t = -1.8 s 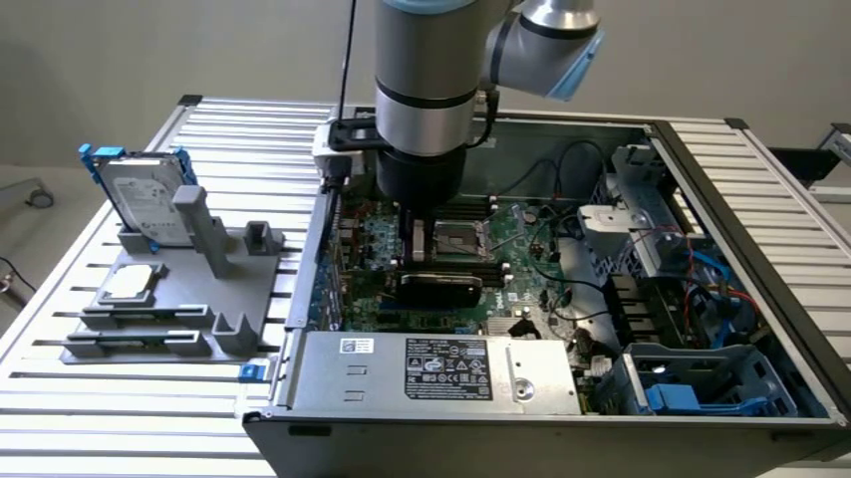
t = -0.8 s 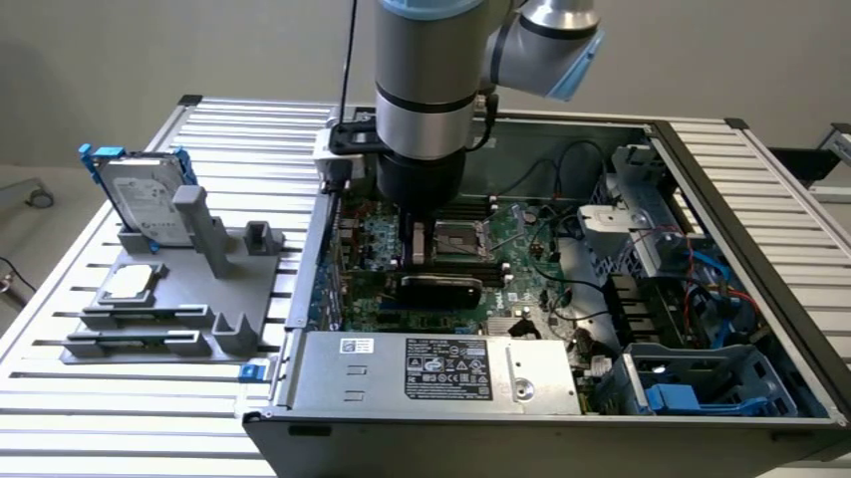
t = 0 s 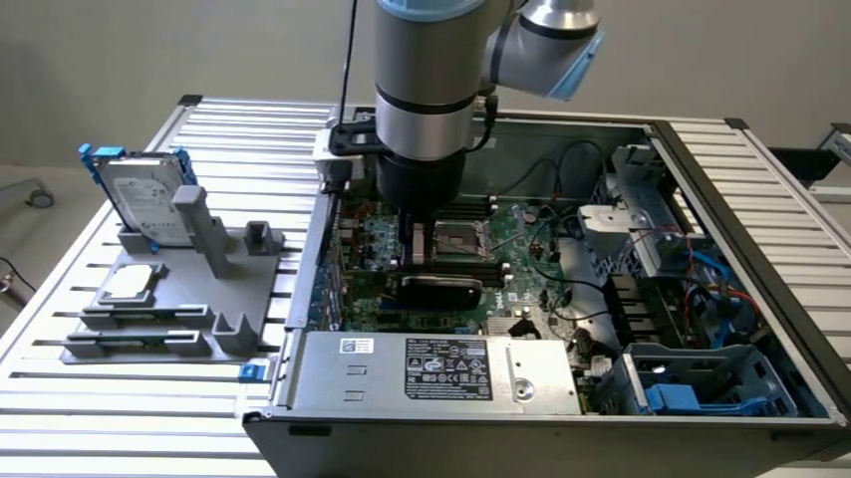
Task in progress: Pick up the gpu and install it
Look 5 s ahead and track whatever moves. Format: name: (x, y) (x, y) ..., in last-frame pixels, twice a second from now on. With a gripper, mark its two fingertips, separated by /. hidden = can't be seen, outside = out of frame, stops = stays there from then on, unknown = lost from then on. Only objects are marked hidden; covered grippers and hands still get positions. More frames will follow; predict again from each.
gripper: (411, 268)/(411, 269) (411, 261)/(411, 262) (405, 259)/(405, 260) (396, 260)/(396, 261) (388, 262)/(388, 263) (378, 264)/(378, 264) (372, 263)/(372, 264) (368, 260)/(368, 261) (366, 258)/(366, 259) (361, 258)/(361, 259) (358, 259)/(358, 259)

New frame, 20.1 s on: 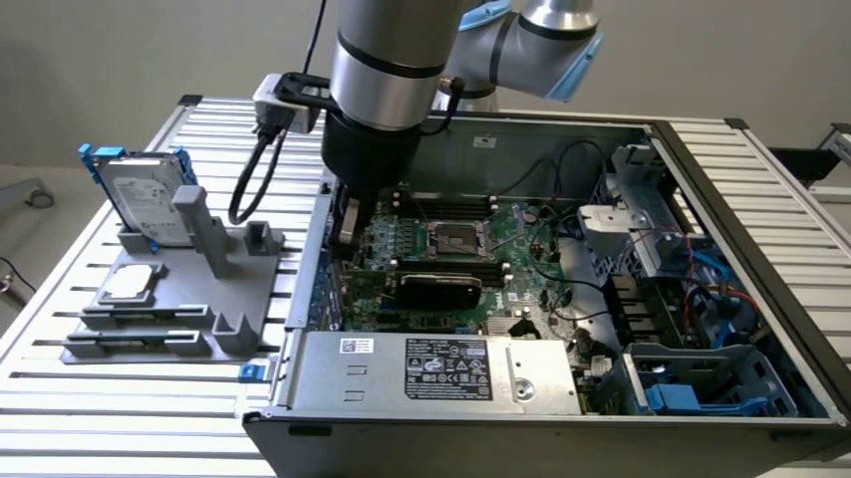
gripper: (343, 254)/(343, 255) (343, 256)/(343, 256) (343, 255)/(343, 256) (344, 251)/(344, 251) (350, 250)/(350, 250) (359, 249)/(359, 250) (368, 249)/(368, 250) (377, 250)/(377, 251) (388, 251)/(388, 252) (399, 252)/(399, 252) (403, 251)/(403, 252)

